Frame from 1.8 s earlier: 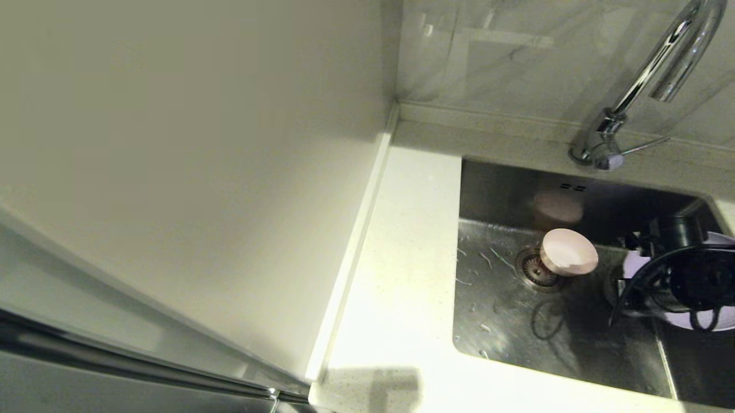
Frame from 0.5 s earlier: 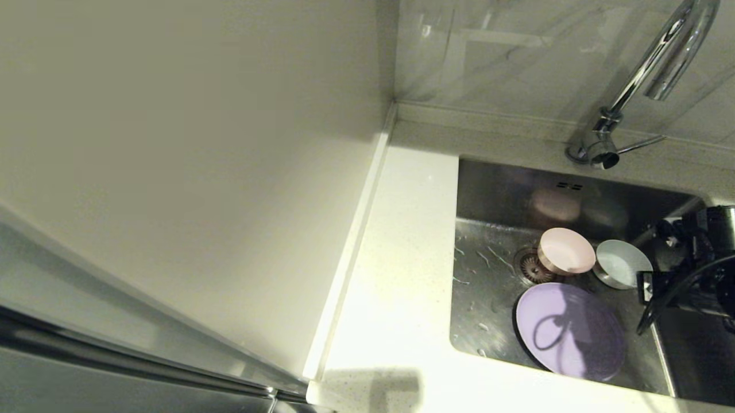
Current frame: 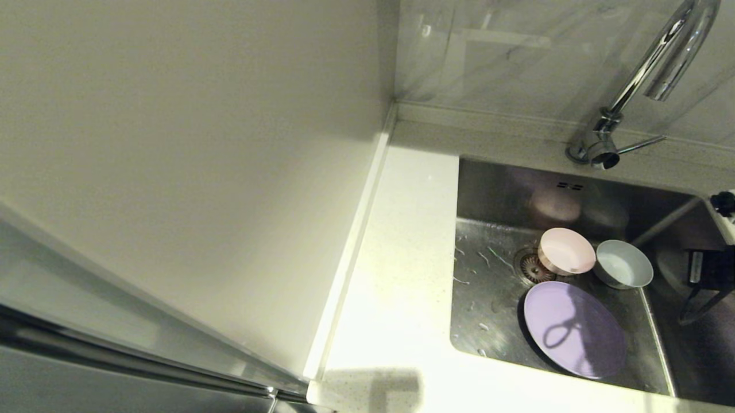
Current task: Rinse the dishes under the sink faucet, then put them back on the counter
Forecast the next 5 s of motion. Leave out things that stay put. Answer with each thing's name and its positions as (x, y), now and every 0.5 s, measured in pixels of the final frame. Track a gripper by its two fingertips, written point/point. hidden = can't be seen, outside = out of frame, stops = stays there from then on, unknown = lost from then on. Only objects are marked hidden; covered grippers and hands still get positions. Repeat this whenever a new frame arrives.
robot's right gripper: (702, 265)/(704, 266) outside (719, 133)/(721, 134) (686, 140)/(687, 141) (677, 130)/(678, 131) (658, 129)/(659, 129) (650, 127)/(652, 128) (655, 122)/(656, 122) (661, 130)/(662, 130) (662, 138)/(664, 138) (663, 142)/(664, 142)

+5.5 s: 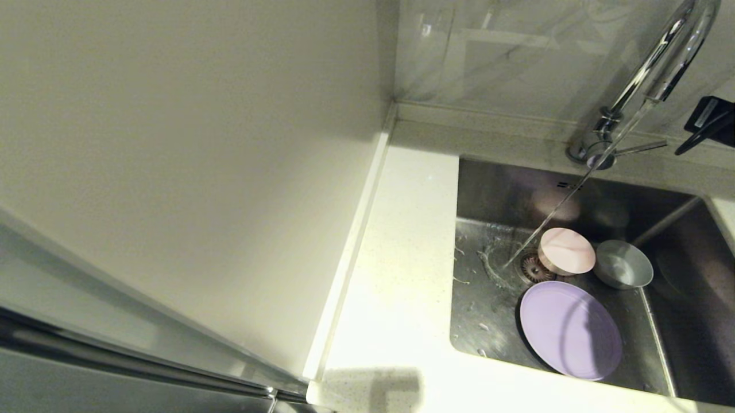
robot's right gripper: (692, 127)/(693, 127) outside outside outside outside outside outside outside stops

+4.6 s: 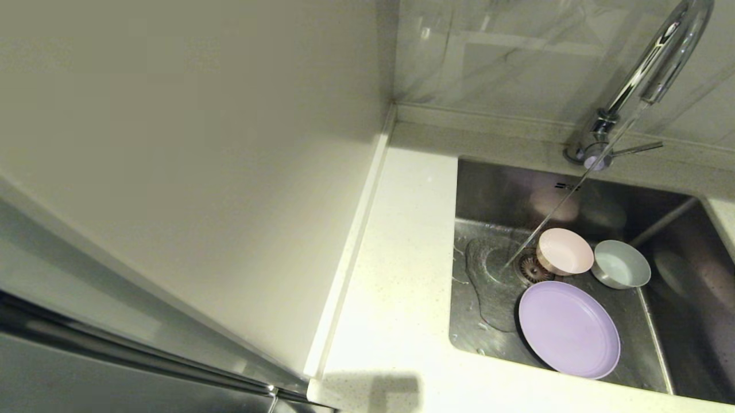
robot's right gripper: outside outside outside outside outside outside (709, 145)/(710, 146) (705, 144)/(706, 145) (722, 147)/(722, 148) (696, 157)/(696, 159) (681, 147)/(680, 148)

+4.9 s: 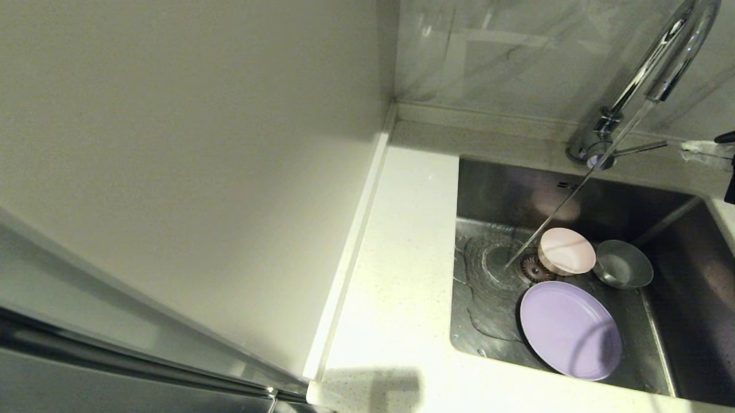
robot's right gripper: (683, 150)/(682, 151) (671, 153)/(671, 154) (666, 153)/(665, 154) (665, 145)/(664, 146) (662, 139)/(662, 140) (662, 138)/(661, 140) (698, 111)/(697, 113) outside outside outside (707, 279)/outside

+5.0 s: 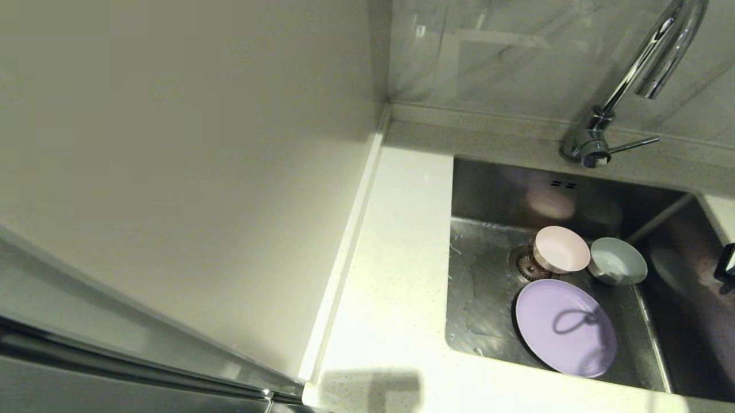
robot's right gripper: (707, 279)/outside (651, 266)/(689, 297) (621, 254)/(658, 283) (594, 243)/(629, 263) (570, 271)/(607, 279) (575, 278)/(613, 281) (599, 289)/(634, 271) (596, 291)/(628, 269) (593, 287)/(625, 265) (602, 279)/(616, 270) (608, 280)/(609, 280)

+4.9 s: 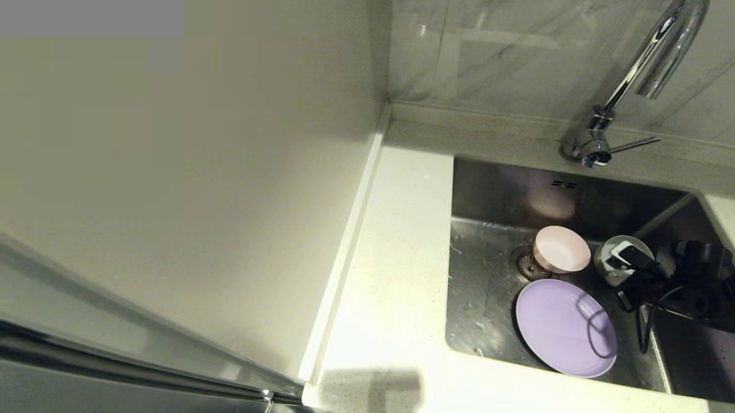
pale green bowl: (625, 262) (642, 254) (656, 246) (652, 229) (642, 193) (658, 160) (693, 108) (695, 113) (703, 141) (726, 177) (672, 229)
robot's right gripper: (608, 280)/(609, 280) (618, 263)/(620, 263) (643, 252)/(644, 252) (653, 213)/(654, 213) (671, 160)/(670, 161) (680, 141)/(679, 142) outside outside outside outside outside

